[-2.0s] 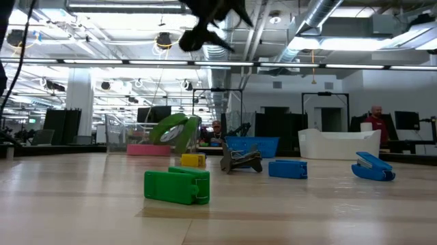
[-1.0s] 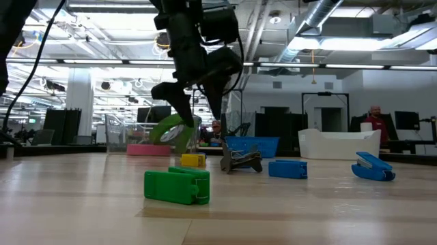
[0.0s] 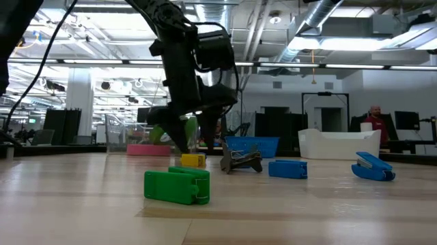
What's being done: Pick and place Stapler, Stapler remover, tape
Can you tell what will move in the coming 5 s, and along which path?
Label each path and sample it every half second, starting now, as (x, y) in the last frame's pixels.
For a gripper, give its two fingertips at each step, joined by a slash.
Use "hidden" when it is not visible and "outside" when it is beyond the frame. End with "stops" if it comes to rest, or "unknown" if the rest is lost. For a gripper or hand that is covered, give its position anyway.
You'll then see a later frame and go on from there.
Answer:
small dark teal stapler: (198, 158) (198, 158) (198, 158) (200, 157) (210, 130) (220, 103) (229, 84) (235, 97) (236, 96) hidden hidden
robot's left gripper: (187, 155)/(210, 151) (186, 161)/(207, 158) (191, 160)/(202, 159) (195, 159)/(203, 158) (222, 110)/(229, 106) (229, 67)/(234, 62) (232, 86)/(237, 83) (237, 100)/(241, 97) (238, 99)/(243, 95) (242, 94)/(250, 84) (248, 31)/(249, 20)

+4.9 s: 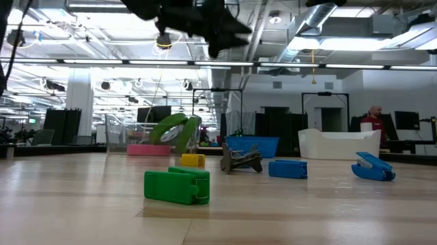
small yellow stapler: (193, 161) (193, 161) (193, 161) (193, 161) (193, 161) (193, 161) (193, 161) (193, 161) (194, 158) (199, 139) (215, 94)
robot's left gripper: (249, 43)/(251, 32) (239, 31)/(238, 18) (211, 81)/(200, 72) (206, 96)/(191, 92) (211, 120)/(197, 116) (206, 150)/(192, 150) (200, 158)/(187, 158) (199, 156)/(190, 157) (198, 157)/(192, 157) (205, 133)/(200, 133) (220, 82)/(217, 81)

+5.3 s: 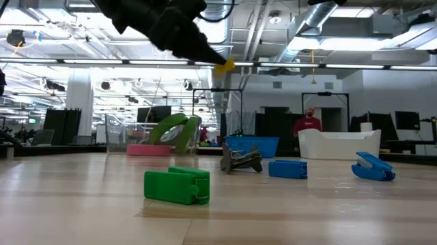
small yellow stapler: (224, 67) (225, 65) (220, 62) (228, 67) (236, 77) (240, 90) (242, 100) (238, 101) (238, 101) (238, 101) hidden
robot's left gripper: (226, 63)/(225, 62) (224, 62)/(226, 62) (216, 62)/(218, 62) (229, 62)/(231, 62) (242, 83)/(244, 83) (243, 97)/(246, 97) (241, 98)/(243, 98) (239, 99)/(241, 99) (239, 99)/(241, 99) (238, 99)/(242, 100) (238, 96)/(245, 95)
robot's right gripper: outside/(308, 4) outside/(309, 4) outside/(310, 8) outside/(311, 11) outside/(311, 11) (307, 10)/(312, 23) stops

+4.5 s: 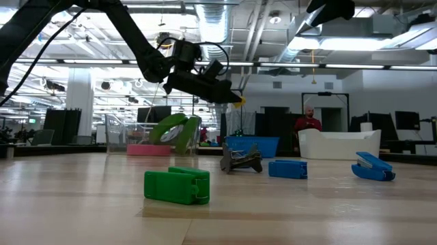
robot's left gripper: (238, 99)/(242, 100) (238, 96)/(245, 95) (246, 73)/(250, 69) (248, 73)/(253, 65) (239, 88)/(245, 74) (238, 86)/(242, 71) (235, 99)/(244, 86) (231, 142)/(243, 136) (231, 140)/(244, 136) (235, 117)/(247, 106) (230, 83)/(238, 68)

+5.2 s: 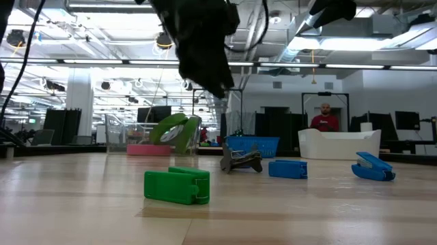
small blue stapler: (241, 161) (241, 161) (241, 161) (241, 161) (241, 161) (241, 161) (241, 160) (240, 157) (240, 138) (237, 112) (236, 99)
robot's left gripper: (223, 97)/(231, 86) (218, 140)/(227, 139) (222, 144)/(235, 144) (231, 148)/(244, 148) (234, 153)/(242, 154) (235, 155)/(240, 155) (235, 155)/(239, 155) (236, 152)/(239, 152) (241, 131)/(244, 130) (238, 93)/(241, 92) (228, 91)/(231, 91)

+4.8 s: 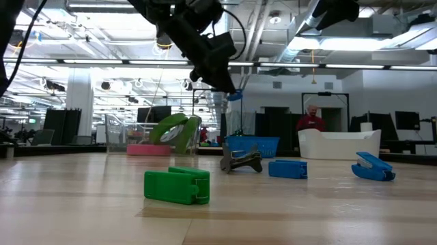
small blue stapler: (235, 96) (238, 104) (240, 112) hidden hidden hidden hidden hidden hidden hidden hidden
robot's left gripper: (232, 93)/(234, 92) (232, 84)/(234, 83) (238, 109)/(240, 108) (239, 114)/(241, 113) (237, 114)/(243, 111) (230, 88)/(236, 83) (222, 48)/(223, 35) (187, 14)/outside (178, 4)/outside (185, 17)/outside (189, 27)/(182, 12)
robot's right gripper: (313, 18)/(317, 30) (313, 18)/(318, 30) (310, 16)/(317, 29) (310, 18)/(317, 30) (311, 18)/(317, 30) (311, 18)/(317, 30) (311, 17)/(316, 29) (312, 10)/(316, 24) (317, 2)/(317, 18) (337, 5)/(327, 25) (352, 38)/(333, 54)

